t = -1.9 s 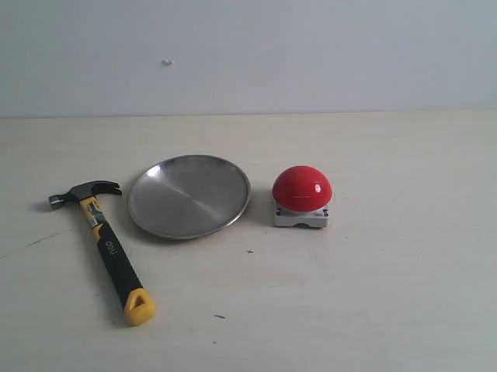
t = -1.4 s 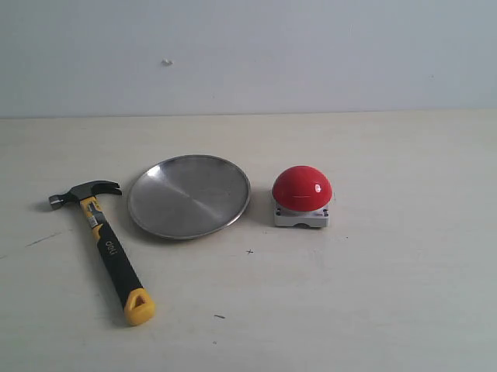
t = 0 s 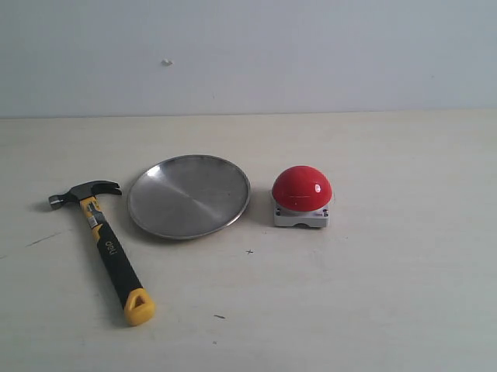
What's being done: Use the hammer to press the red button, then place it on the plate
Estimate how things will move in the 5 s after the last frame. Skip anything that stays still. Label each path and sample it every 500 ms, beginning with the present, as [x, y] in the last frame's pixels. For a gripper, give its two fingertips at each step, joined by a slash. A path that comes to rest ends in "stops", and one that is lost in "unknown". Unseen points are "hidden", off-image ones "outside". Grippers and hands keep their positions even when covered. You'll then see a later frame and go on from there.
robot's left gripper: outside outside [48, 213]/[83, 192] [50, 220]/[92, 199] [71, 236]/[113, 214] [68, 238]/[108, 217] [73, 225]/[112, 204] [68, 230]/[106, 210] [71, 222]/[108, 202] [74, 221]/[111, 202] [75, 229]/[113, 210]

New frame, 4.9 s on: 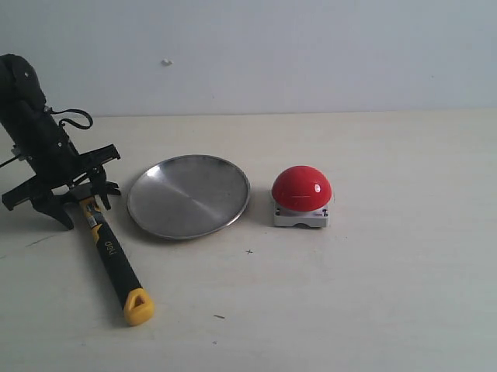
black and yellow claw hammer: [109, 248] [109, 248] [109, 248] [109, 248] [103, 256] [89, 259] [70, 260] [51, 260] [51, 249] [58, 240] [67, 249]
robot's left gripper: [75, 230]/[112, 210] [73, 229]/[111, 210] [74, 218]/[111, 199] [75, 224]/[112, 205] [85, 220]/[105, 211] [90, 218]/[110, 211] [68, 215]/[89, 211] [53, 213]/[75, 210] [60, 204]/[80, 201] [67, 184]/[86, 178] [70, 187]/[88, 181]

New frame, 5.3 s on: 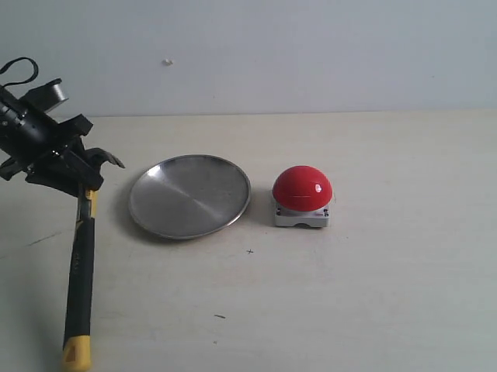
black and yellow claw hammer: [83, 256] [124, 244] [178, 247] [207, 250] [207, 250] [207, 248] [208, 244] stops
robot's left gripper: [87, 193]/[103, 186] [120, 178]/[132, 167] [152, 181]/[159, 169] [189, 180]/[195, 169] [189, 180]/[195, 169] [189, 178]/[195, 166] [189, 176]/[195, 164] stops
robot's right gripper: outside outside outside outside outside [456, 195]/[456, 195] [305, 195]/[306, 196] [254, 227]/[255, 226] [214, 265]/[250, 239] [200, 299]/[239, 274] [202, 300]/[243, 276]

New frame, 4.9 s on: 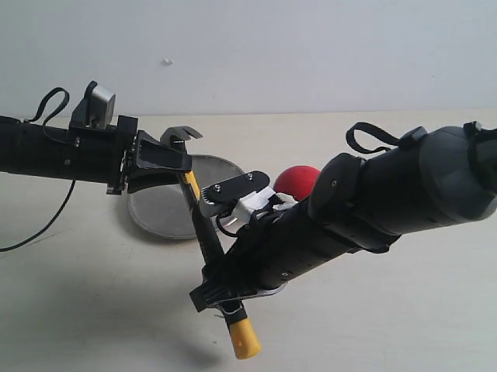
black and yellow claw hammer: [209, 242] [209, 242] [212, 237] [210, 219] [220, 192] [291, 163] [399, 151] [455, 160] [487, 162] [480, 169] [466, 180]
robot's left gripper: [189, 174]/[195, 162] [189, 173]/[195, 162] [189, 174]/[195, 163] [180, 183]/[191, 161] [169, 190]/[179, 169] [152, 173]/[152, 173] [129, 163]/[129, 163] outside outside outside outside
robot's right gripper: [202, 300]/[243, 276] [193, 296]/[230, 276] [203, 294]/[219, 285] [193, 259]/[210, 251] [202, 231]/[219, 225] [252, 187]/[270, 183] [419, 195]/[441, 186] [437, 207]/[460, 199] [456, 215]/[478, 211] [461, 207]/[482, 206] [438, 230]/[457, 231]

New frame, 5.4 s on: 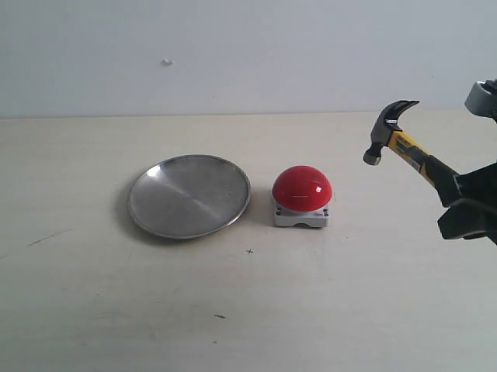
black and yellow claw hammer: [455, 188] [392, 158] [394, 184] [368, 159] [342, 134] [315, 123] [287, 114] [259, 106] [219, 147] [204, 168] [200, 175]
robot's right gripper: [440, 228]/[459, 229] [377, 195]/[397, 192] [380, 219]/[399, 213] [358, 173]/[378, 168] [334, 182]/[353, 180] [254, 130]/[269, 135] [233, 161]/[250, 163] [237, 137]/[258, 138] [170, 153]/[190, 157] [180, 168]/[195, 177] [147, 182]/[160, 191]

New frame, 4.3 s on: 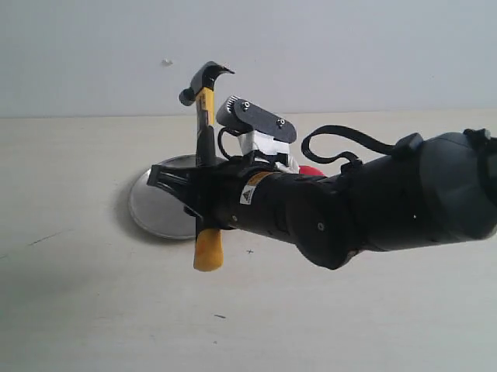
black and yellow claw hammer: [206, 165] [202, 172] [198, 178] [192, 185] [186, 188] [186, 187] [187, 187] [192, 194] stops
robot's right gripper: [179, 185]/[196, 191] [166, 181]/[178, 191] [150, 194]/[163, 202] [161, 198]/[174, 207] [159, 201]/[171, 210] [155, 200]/[173, 213] [156, 190]/[181, 203] [169, 200]/[197, 211] [182, 187]/[222, 195] [161, 173]/[162, 173] [271, 221]/[271, 221]

